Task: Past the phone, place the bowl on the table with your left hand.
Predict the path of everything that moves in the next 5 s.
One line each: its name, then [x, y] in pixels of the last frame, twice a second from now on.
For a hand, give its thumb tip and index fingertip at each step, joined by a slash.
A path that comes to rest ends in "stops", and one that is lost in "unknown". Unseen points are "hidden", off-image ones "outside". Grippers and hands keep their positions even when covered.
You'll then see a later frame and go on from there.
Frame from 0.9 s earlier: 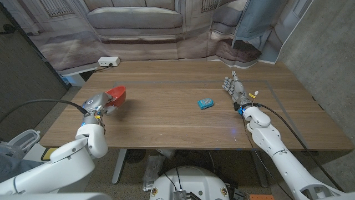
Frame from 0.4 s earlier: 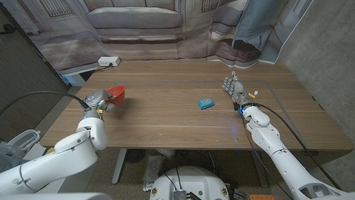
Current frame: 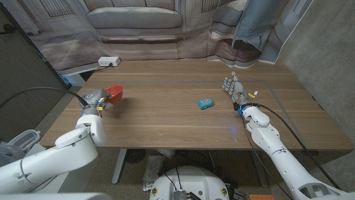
red bowl: [113, 95] [113, 93] [117, 89] [122, 88] [126, 86] [127, 84] [128, 82] [128, 81] [130, 83] [130, 85] [131, 86]
left robot hand: [114, 106]/[114, 96] [112, 103]/[113, 93] [116, 99]/[118, 89] [121, 97]/[123, 88] [125, 95]/[127, 86] [126, 93]/[128, 84] [126, 91]/[128, 82] [128, 90]/[129, 81] [130, 91]/[131, 83] [130, 93]/[132, 85] [131, 95]/[133, 86]
right robot hand: [233, 72]/[225, 78] [233, 72]/[225, 78] [235, 73]/[227, 79] [237, 72]/[228, 78] [239, 71]/[230, 77] [240, 71]/[231, 77] [240, 71]/[232, 77] [241, 71]/[233, 77] stops

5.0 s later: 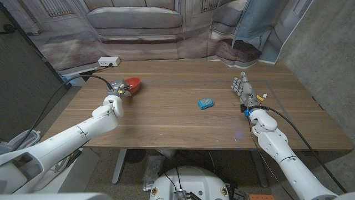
left robot hand: [131, 95]/[133, 86] [133, 97]/[133, 87] [134, 98]/[132, 88] [134, 98]/[132, 89] [133, 98]/[132, 89] [133, 98]/[132, 89] [134, 98]/[131, 88] [137, 96]/[132, 87] [139, 93]/[132, 85] [140, 90]/[132, 84] [139, 88]/[131, 82]

